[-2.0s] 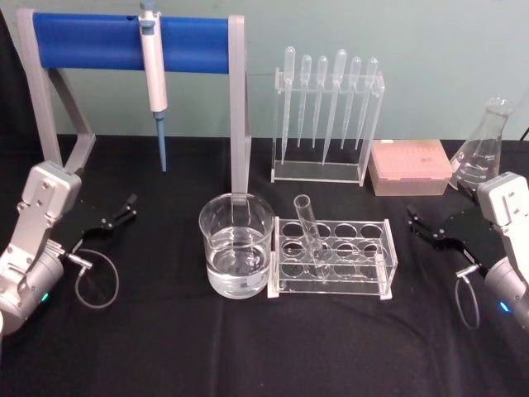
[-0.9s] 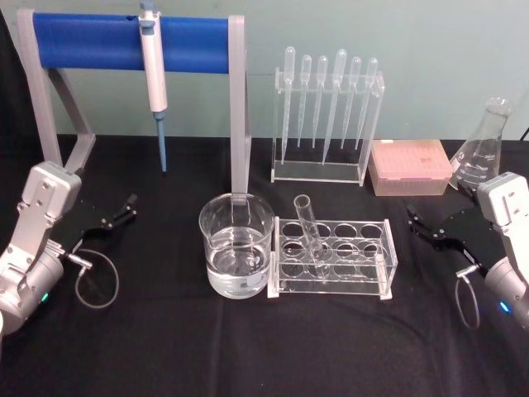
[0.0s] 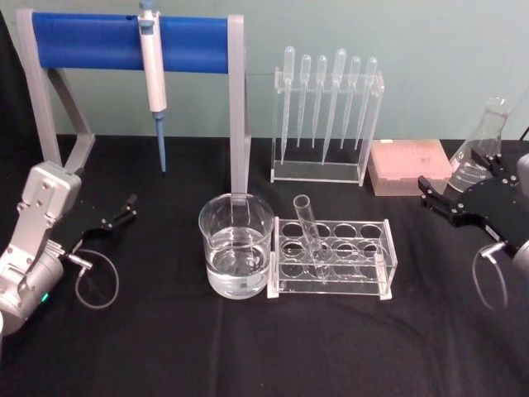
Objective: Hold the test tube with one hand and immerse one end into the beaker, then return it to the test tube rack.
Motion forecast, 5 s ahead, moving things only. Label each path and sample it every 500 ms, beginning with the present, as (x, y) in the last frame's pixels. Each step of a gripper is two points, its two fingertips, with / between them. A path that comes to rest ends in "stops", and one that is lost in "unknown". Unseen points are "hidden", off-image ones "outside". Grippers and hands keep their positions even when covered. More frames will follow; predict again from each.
glass test tube: (312, 238) (312, 238) (312, 238) (312, 238) (312, 238) (312, 238) (312, 236) (312, 233) (315, 222) (324, 196) (330, 183)
robot's right gripper: (422, 186)/(473, 157) (392, 202)/(430, 161) (355, 231)/(377, 186) (331, 246)/(346, 201) (312, 248)/(324, 203) (298, 249)/(310, 203) (299, 243)/(308, 207) (303, 231)/(307, 216) (306, 229)/(309, 218) (318, 200)/(322, 187) (327, 173)/(332, 161)

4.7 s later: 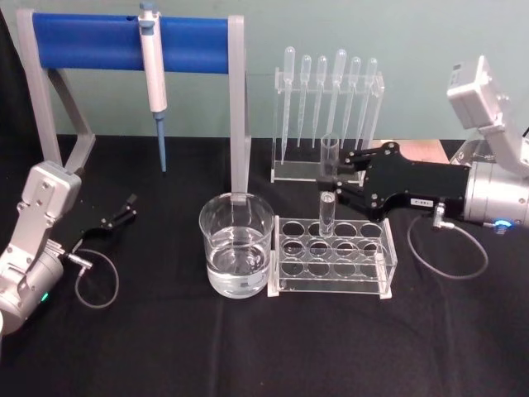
glass test tube: (328, 185) (332, 181) (335, 176) stops
robot's right gripper: (323, 185)/(327, 172) (331, 168)/(337, 156) (332, 172)/(338, 161) stops

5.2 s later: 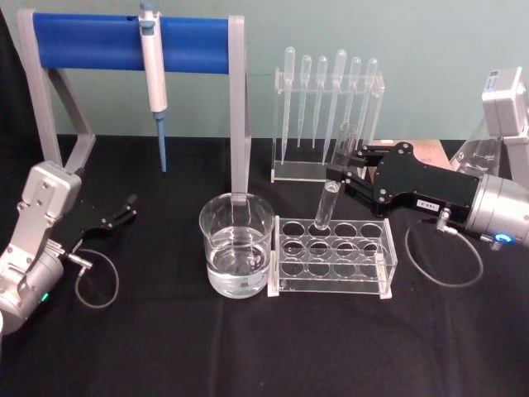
glass test tube: (336, 176) (336, 176) (336, 176) (336, 176) (336, 176) (336, 176) (327, 156) (297, 130) (258, 129) (248, 149) (248, 168)
robot's right gripper: (331, 174)/(337, 163) (331, 174)/(337, 163) (331, 174)/(337, 163) (331, 174)/(337, 163) (331, 174)/(337, 163) (331, 174)/(337, 162) (330, 164)/(335, 153) (291, 119)/(297, 107) (248, 128)/(253, 116) (243, 145)/(248, 133) (242, 166)/(246, 155)

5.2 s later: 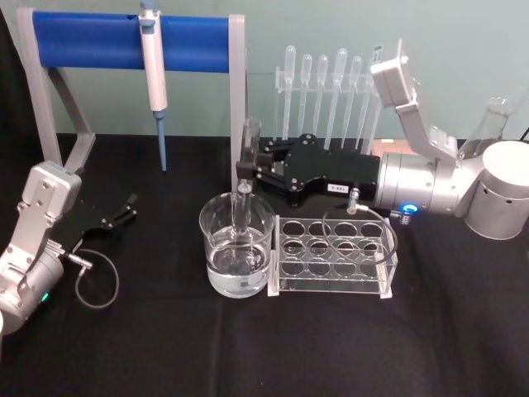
glass test tube: (246, 176) (244, 192) (243, 203) (244, 209) (244, 214) stops
robot's right gripper: (242, 172)/(246, 161) (239, 189)/(244, 178) (239, 198)/(243, 188) (239, 206)/(243, 196) (239, 212)/(243, 201) stops

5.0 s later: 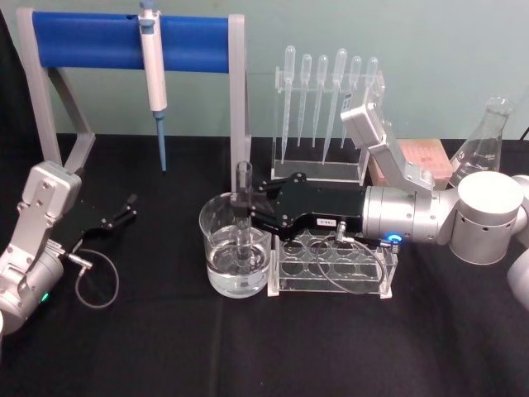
glass test tube: (244, 215) (244, 215) (244, 215) (244, 215) (244, 215) (244, 215) (244, 215) (244, 215) (243, 214) (246, 182) (263, 162)
robot's right gripper: (238, 211)/(242, 201) (238, 211)/(242, 201) (238, 211)/(242, 201) (238, 211)/(242, 201) (238, 211)/(242, 201) (238, 211)/(242, 201) (238, 211)/(242, 201) (238, 211)/(242, 201) (238, 211)/(242, 201) (241, 182)/(245, 171) (251, 144)/(255, 132)

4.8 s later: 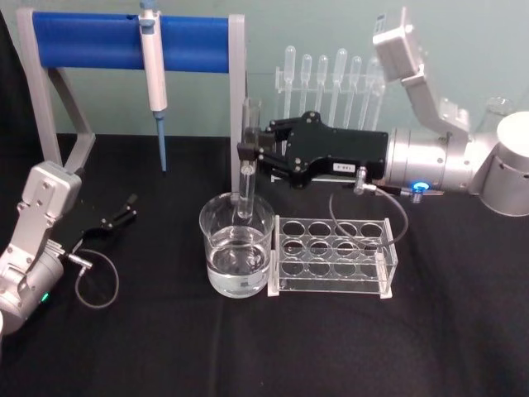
glass test tube: (249, 159) (284, 166) (318, 180) (339, 191) (339, 191) (333, 193) (330, 202) (328, 214) (326, 221) (324, 230) (320, 235)
robot's right gripper: (243, 154)/(248, 142) (274, 152)/(279, 139) (321, 185)/(326, 172) (335, 189)/(341, 177) (336, 187)/(342, 176) (331, 188)/(337, 178) (326, 200)/(332, 189) (324, 210)/(330, 200) (322, 218)/(328, 208) (321, 217)/(328, 206) (314, 227)/(333, 196)

